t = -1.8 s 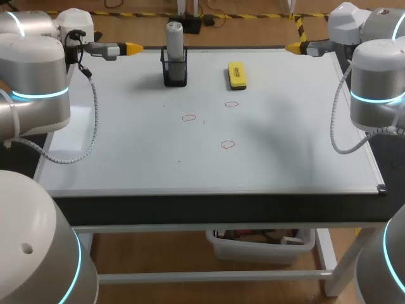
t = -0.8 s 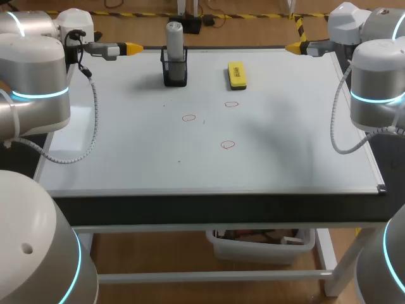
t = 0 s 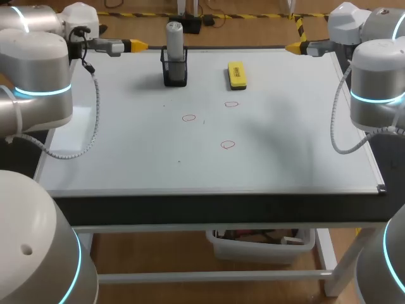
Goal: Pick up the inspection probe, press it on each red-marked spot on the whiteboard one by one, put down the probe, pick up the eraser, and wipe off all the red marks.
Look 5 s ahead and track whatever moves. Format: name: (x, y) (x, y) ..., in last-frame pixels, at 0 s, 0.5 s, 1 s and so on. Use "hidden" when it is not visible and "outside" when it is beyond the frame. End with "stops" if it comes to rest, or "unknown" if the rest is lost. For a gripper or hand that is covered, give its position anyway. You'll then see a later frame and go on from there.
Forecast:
grey cylindrical inspection probe: (175, 52) (175, 52) (175, 52) (175, 52) (175, 52) (175, 52) (175, 52) (175, 50) (174, 43) (174, 30) (166, 22)
robot's left gripper: (124, 35) (141, 33) (150, 33) (162, 33) (176, 36) (180, 37) (182, 36) (182, 38) (180, 31) (181, 16) (176, 1)

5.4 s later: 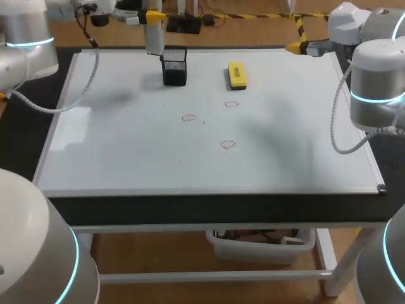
grey cylindrical inspection probe: (153, 22) (133, 34) (123, 50) (122, 58) stops
robot's left gripper: (161, 6) (140, 20) (127, 36) (126, 42) stops
robot's right gripper: (307, 34) (307, 34) (307, 34) (307, 34) (294, 36) (270, 38) (265, 39) (264, 37) (252, 43) (243, 58) (238, 67)

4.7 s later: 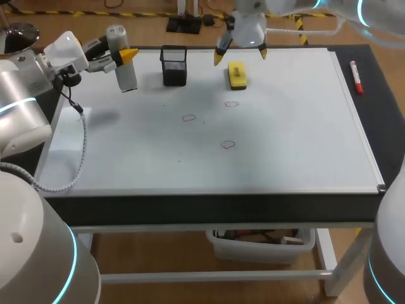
grey cylindrical inspection probe: (122, 58) (122, 58) (122, 58) (122, 58) (122, 58) (122, 58) (122, 58) (122, 58) (122, 58) (122, 58) (131, 62)
yellow whiteboard eraser: (237, 75) (237, 75) (237, 75) (237, 75) (238, 74) (244, 69) (258, 65) (278, 66) (291, 73) (303, 79) (311, 83)
robot's right gripper: (240, 61) (238, 71) (239, 74) (240, 76) (239, 77) (240, 74) (257, 66) (284, 68) (304, 79) (310, 83) (311, 84)

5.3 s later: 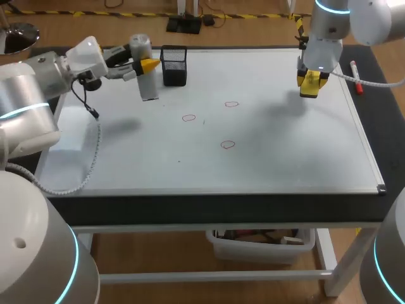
grey cylindrical inspection probe: (145, 67) (173, 73) (186, 80) (186, 84) (187, 88) (186, 91) (185, 92) (185, 93) (183, 87) (170, 76) (149, 73)
robot's left gripper: (149, 51) (180, 58) (194, 67) (196, 71) (195, 76) (194, 79) (193, 82) (192, 81) (193, 77) (179, 63) (151, 60)

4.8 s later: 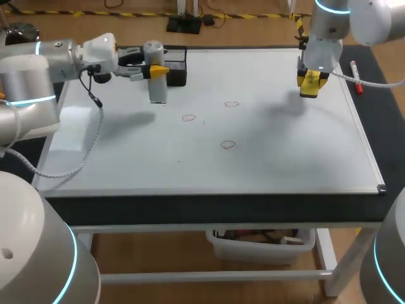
grey cylindrical inspection probe: (156, 72) (139, 75) (122, 79) (118, 79) stops
yellow whiteboard eraser: (311, 83) (309, 82) (307, 81) (270, 87) (229, 98) (201, 106) (188, 111) (186, 115) (194, 114) (206, 105) (224, 90)
robot's left gripper: (163, 59) (136, 60) (123, 64) stops
robot's right gripper: (311, 84) (311, 84) (312, 83) (272, 88) (227, 97) (199, 109) (187, 111) (186, 116) (194, 115) (204, 109) (223, 89)

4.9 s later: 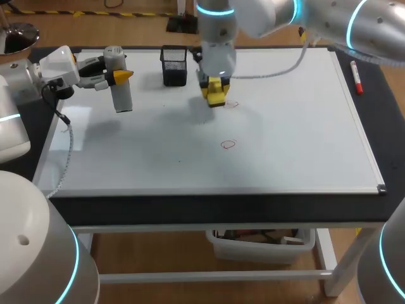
grey cylindrical inspection probe: (118, 79) (118, 79) (118, 79) (118, 79) (134, 78) (160, 77) (186, 75) (213, 74) (229, 72) (234, 73) (235, 74)
yellow whiteboard eraser: (215, 92) (261, 80) (300, 78) (309, 79) (312, 79) stops
robot's left gripper: (123, 64) (123, 64) (123, 64) (123, 64) (124, 64) (156, 63) (193, 59) (222, 59) (238, 59) (242, 60) (243, 61)
robot's right gripper: (216, 94) (262, 82) (301, 81) (313, 82) stops

